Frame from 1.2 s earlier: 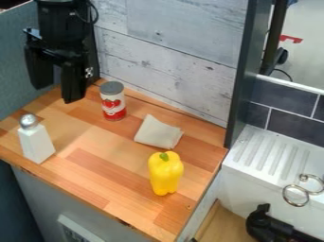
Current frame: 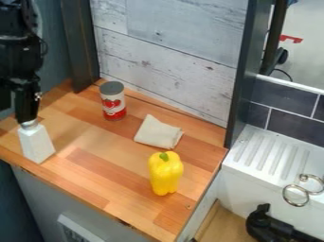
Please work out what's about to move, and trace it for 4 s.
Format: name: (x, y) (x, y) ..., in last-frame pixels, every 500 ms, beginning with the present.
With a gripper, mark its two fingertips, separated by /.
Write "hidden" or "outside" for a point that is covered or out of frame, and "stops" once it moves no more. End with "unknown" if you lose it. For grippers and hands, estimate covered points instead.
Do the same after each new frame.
white salt shaker with silver cap: (35, 140) (36, 140) (39, 129) (46, 103) (51, 95) (55, 90) (58, 95) stops
black robot gripper: (0, 109)/(26, 121) (9, 120)/(31, 129) (18, 115)/(37, 121) (26, 90)/(43, 94) (32, 83)/(48, 87) (38, 80)/(53, 83) (38, 85)/(56, 88) (32, 79)/(56, 83) (33, 52)/(62, 60)

